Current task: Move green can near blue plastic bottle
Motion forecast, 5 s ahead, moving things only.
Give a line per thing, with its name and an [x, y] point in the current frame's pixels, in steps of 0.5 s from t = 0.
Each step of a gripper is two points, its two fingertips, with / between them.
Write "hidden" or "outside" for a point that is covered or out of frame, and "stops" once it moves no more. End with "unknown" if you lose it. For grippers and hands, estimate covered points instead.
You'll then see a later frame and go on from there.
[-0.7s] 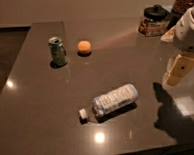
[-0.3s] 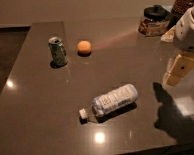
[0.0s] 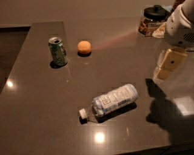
robot gripper: [157, 81]/[153, 35] [133, 72]/[133, 30] [114, 65]/[115, 27] [95, 61]/[99, 26] [77, 56]/[82, 24] [68, 57]/[75, 27] [59, 57]/[67, 29] [54, 57]/[62, 32] [50, 55]/[57, 35] [51, 51]/[55, 40] [54, 50]/[57, 38]

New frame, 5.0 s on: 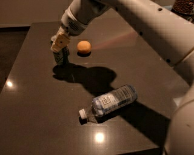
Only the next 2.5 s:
green soda can: [60, 50] [74, 56] [87, 61] [101, 69] [109, 75] [110, 76]
robot gripper: [54, 50]/[57, 38] [69, 56]/[71, 43] [83, 62]/[85, 47] [97, 70]/[99, 54] [105, 77]/[106, 60] [107, 79]/[108, 61]

